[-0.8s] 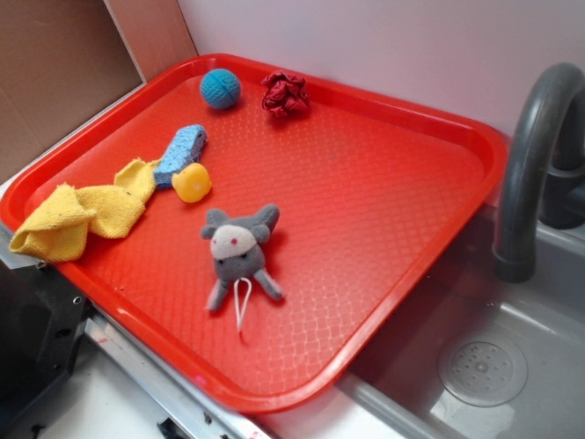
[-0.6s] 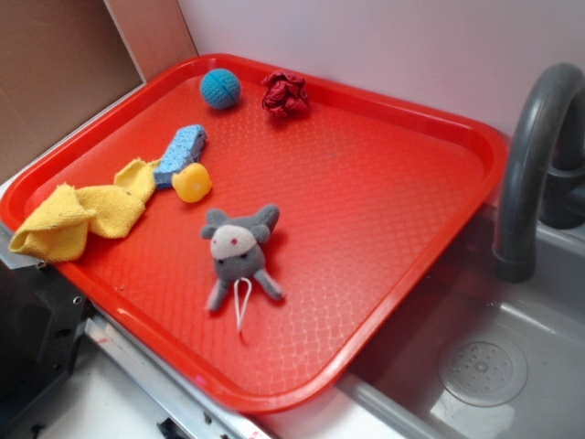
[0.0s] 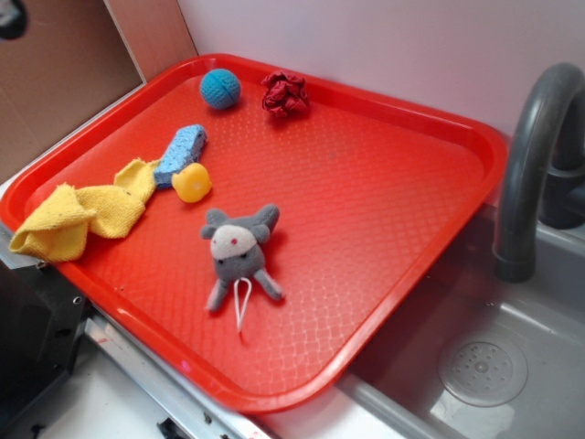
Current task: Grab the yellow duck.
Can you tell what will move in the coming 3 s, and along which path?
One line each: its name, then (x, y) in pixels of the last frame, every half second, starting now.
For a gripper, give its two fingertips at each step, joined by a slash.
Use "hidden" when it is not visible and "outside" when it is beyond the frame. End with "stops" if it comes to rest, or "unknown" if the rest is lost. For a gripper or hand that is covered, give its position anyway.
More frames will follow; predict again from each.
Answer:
yellow rubber duck: (192, 182) (192, 182) (192, 182) (192, 182) (192, 182) (180, 169) (167, 156)
robot's right gripper: outside/(13, 43) (32, 104)/(103, 70) (110, 141)/(176, 115) (146, 181)/(211, 162) (164, 198)/(226, 182) (175, 200)/(219, 190) (153, 127)/(194, 123)

